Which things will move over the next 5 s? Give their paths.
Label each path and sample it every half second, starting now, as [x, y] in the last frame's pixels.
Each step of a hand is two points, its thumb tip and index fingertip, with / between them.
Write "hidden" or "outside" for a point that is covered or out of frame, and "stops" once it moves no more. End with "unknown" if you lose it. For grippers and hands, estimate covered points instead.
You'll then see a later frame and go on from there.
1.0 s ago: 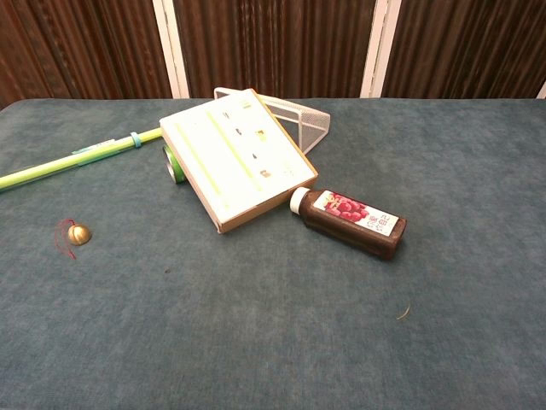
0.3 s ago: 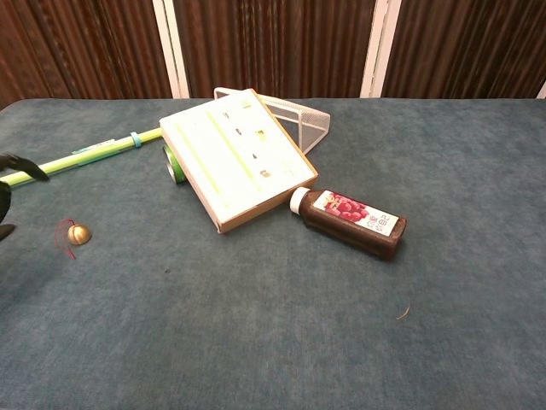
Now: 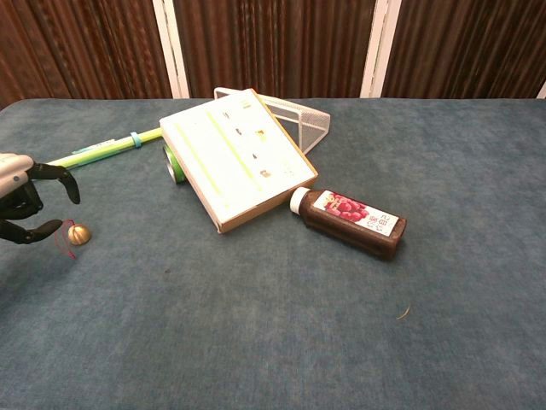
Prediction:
small brass bell with red string: [78, 235] [78, 235] [78, 235] [80, 235] [80, 235] [79, 235] [80, 222] [82, 223] [83, 239] [84, 247] [84, 247]
left robot hand: [61, 222]/[78, 202] [74, 229]/[82, 217] [72, 227]/[73, 220] [77, 227]/[74, 222] [76, 228]/[75, 223] [75, 227]/[73, 223] [71, 215]/[70, 211] [73, 216]/[71, 212] [74, 232]/[73, 229] [76, 237]/[103, 209] [7, 214]/[46, 136]

